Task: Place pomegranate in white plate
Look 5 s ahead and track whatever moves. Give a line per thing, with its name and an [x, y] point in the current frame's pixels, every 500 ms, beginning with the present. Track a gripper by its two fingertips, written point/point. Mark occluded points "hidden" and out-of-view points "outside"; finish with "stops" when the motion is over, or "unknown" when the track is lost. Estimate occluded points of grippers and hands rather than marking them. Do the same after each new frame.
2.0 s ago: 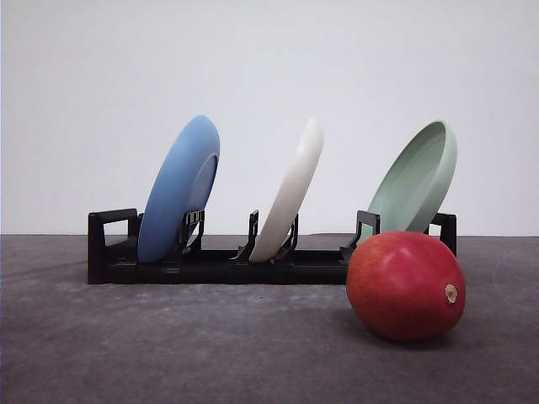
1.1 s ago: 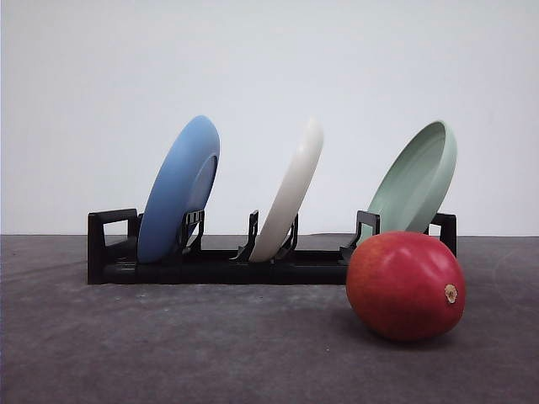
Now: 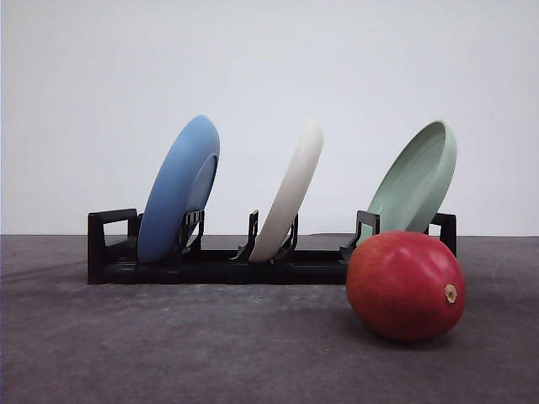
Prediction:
white plate: [288, 190] [288, 190] [288, 190] [288, 190] [288, 181] [273, 57] [168, 78] [129, 259] [130, 336] [131, 342] [131, 342]
robot's left gripper: outside [255, 44]/outside [308, 124]/[360, 99] [335, 157]/[344, 154] [338, 152]/[338, 151] outside outside [203, 310]/[203, 310] [214, 360]/outside [159, 102]/[225, 69] outside
robot's right gripper: outside outside outside outside outside outside outside outside outside outside [386, 115]/[453, 167]

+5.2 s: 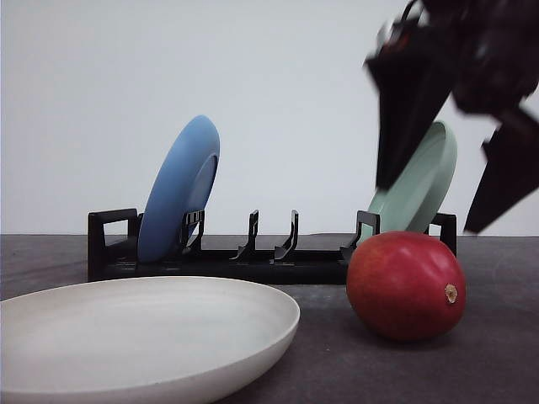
red pomegranate: [405, 286] [407, 287] [366, 210] [157, 214] [147, 301] [142, 297] stops
robot's right gripper: [378, 196]/[449, 233] [352, 298]/[423, 322] [314, 230]/[364, 251] [89, 231]/[162, 255] [61, 335]/[151, 342] [64, 298]/[173, 314] outside/[326, 14] outside outside outside outside

